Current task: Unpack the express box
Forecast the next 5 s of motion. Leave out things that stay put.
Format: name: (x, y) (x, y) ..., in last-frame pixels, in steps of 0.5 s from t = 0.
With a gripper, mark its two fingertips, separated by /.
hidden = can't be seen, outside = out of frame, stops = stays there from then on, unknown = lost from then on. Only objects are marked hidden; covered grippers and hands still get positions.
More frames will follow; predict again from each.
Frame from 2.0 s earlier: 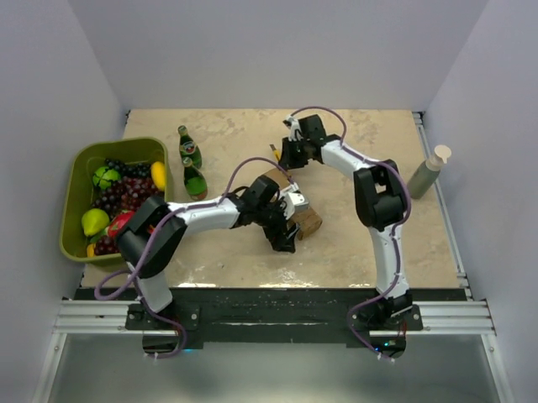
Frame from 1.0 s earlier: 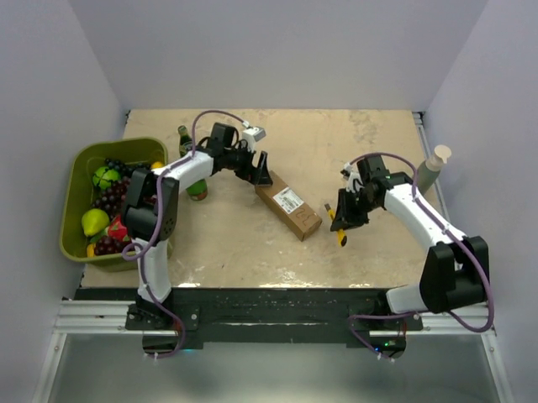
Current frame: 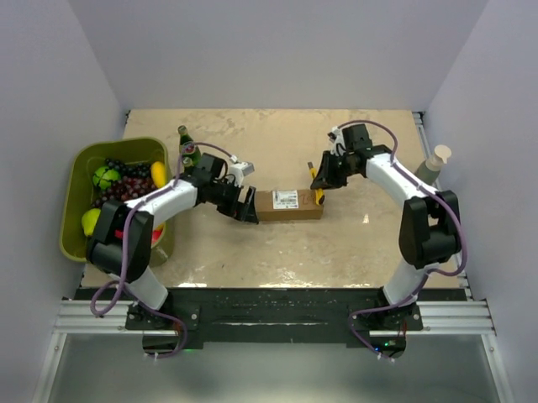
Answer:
brown cardboard box: (286, 205) (285, 205) (284, 205) (284, 206) (284, 209) (280, 207) (272, 202) (264, 197) stops
yellow utility knife: (316, 183) (333, 191) (343, 199) (347, 199) (350, 193) (345, 197) (336, 204) (328, 210) (321, 199) stops
robot's left gripper: (241, 214)/(258, 221) (259, 168)/(272, 189) (280, 190)/(289, 208) (284, 192)/(289, 211) (284, 197)/(286, 218) (284, 196)/(285, 217) (264, 195)/(266, 219) (260, 183)/(264, 206) stops
robot's right gripper: (314, 187)/(317, 187) (337, 181)/(339, 181) (340, 207)/(342, 208) (345, 206)/(347, 206) (347, 199)/(349, 199) (348, 195)/(349, 195) (341, 202)/(342, 202) (328, 215)/(330, 215) (320, 205)/(322, 204) stops

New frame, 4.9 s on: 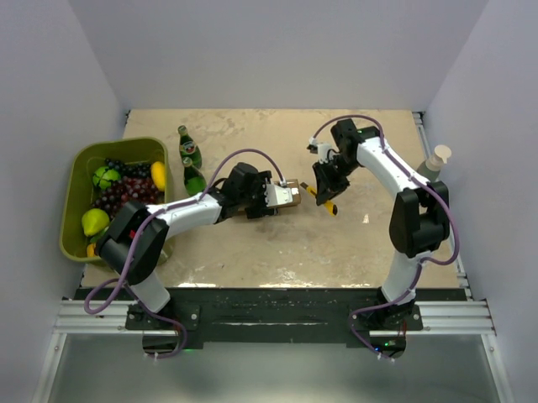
robot's right gripper: (319, 203)/(321, 203) (318, 204)/(320, 204) (319, 207)/(321, 207) (319, 206)/(321, 205) (318, 202)/(320, 201) (319, 206)/(321, 205) (319, 204)/(321, 204) (318, 210)/(320, 209) (323, 229)/(325, 228) (322, 192)/(324, 190) (324, 207)/(326, 206)

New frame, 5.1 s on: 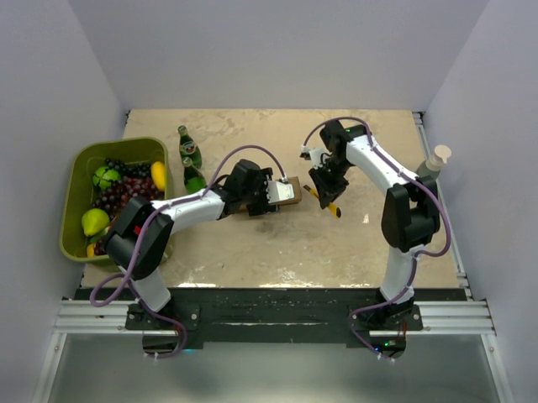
yellow utility knife: (323, 201) (322, 200) (321, 197) (319, 198) (319, 198) (320, 202) (320, 210) (324, 215) (326, 208) (320, 211) (315, 212)
robot's right gripper: (324, 207)/(326, 206) (322, 205)/(324, 204) (321, 203)/(323, 202) (320, 204)/(322, 203) (321, 204)/(323, 203) (320, 206)/(322, 205) (322, 219)/(324, 217) (324, 224)/(326, 223) (325, 210)/(327, 209) (319, 218)/(321, 217) (315, 219)/(317, 219)

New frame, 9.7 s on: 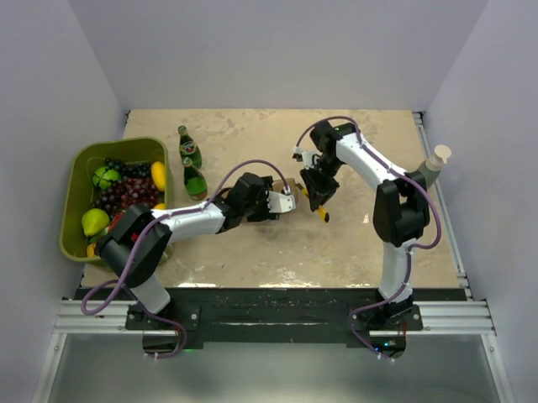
brown cardboard box: (261, 197) (261, 197) (261, 197) (261, 197) (261, 197) (261, 197) (261, 197) (265, 197) (277, 198) (287, 202) (285, 202)
yellow utility knife: (314, 202) (318, 210) (318, 210) (315, 202) (316, 205) (315, 206) (314, 210) (322, 200) (340, 161) (347, 199) (329, 194)
robot's left gripper: (259, 184)/(263, 207) (259, 184)/(263, 207) (259, 184)/(263, 207) (259, 184)/(263, 207) (259, 184)/(263, 207) (259, 184)/(263, 207) (259, 184)/(263, 207) (259, 184)/(263, 207) (276, 184)/(288, 202) (253, 169)/(264, 178) (237, 203)/(239, 204)
robot's right gripper: (314, 210)/(316, 209) (318, 228)/(320, 228) (318, 204)/(320, 203) (316, 209)/(318, 208) (317, 213)/(319, 212) (316, 213)/(318, 212) (316, 221)/(318, 220) (317, 225)/(319, 224) (340, 164)/(343, 163) (348, 213)/(350, 212) (331, 208)/(333, 207)

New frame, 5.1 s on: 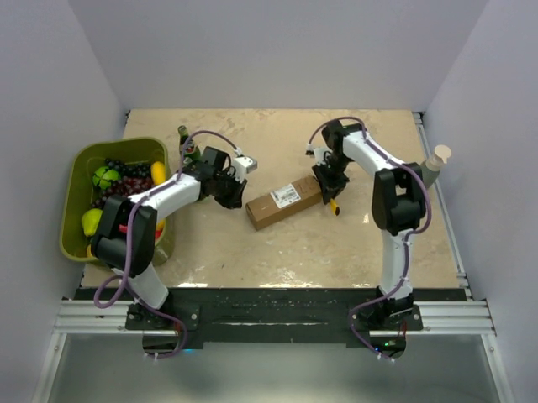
brown cardboard box: (285, 202) (288, 206) (291, 208) (289, 217) (286, 227) (286, 236) (287, 238) (300, 224) (300, 221) (294, 223) (287, 225)
yellow utility knife: (326, 193) (319, 178) (323, 180) (322, 197) (310, 204) (313, 170) (357, 145) (372, 144) (369, 164) (365, 179) (360, 193)
robot's left gripper: (240, 204)/(242, 206) (286, 241)/(286, 245) (265, 166)/(274, 190) (281, 164)/(291, 175) (274, 189)/(281, 195) (257, 200)/(267, 213) (300, 243)/(275, 263) (320, 227)/(303, 248) (314, 204)/(317, 232) (310, 189)/(308, 215) (296, 213)/(298, 235)
robot's right gripper: (326, 202)/(328, 202) (301, 174)/(303, 174) (326, 184)/(328, 184) (325, 250)/(327, 250) (305, 244)/(307, 245) (308, 168)/(310, 169) (353, 151)/(355, 152) (366, 151)/(369, 152) (363, 172)/(365, 173) (355, 205)/(357, 206) (353, 204)/(355, 204)

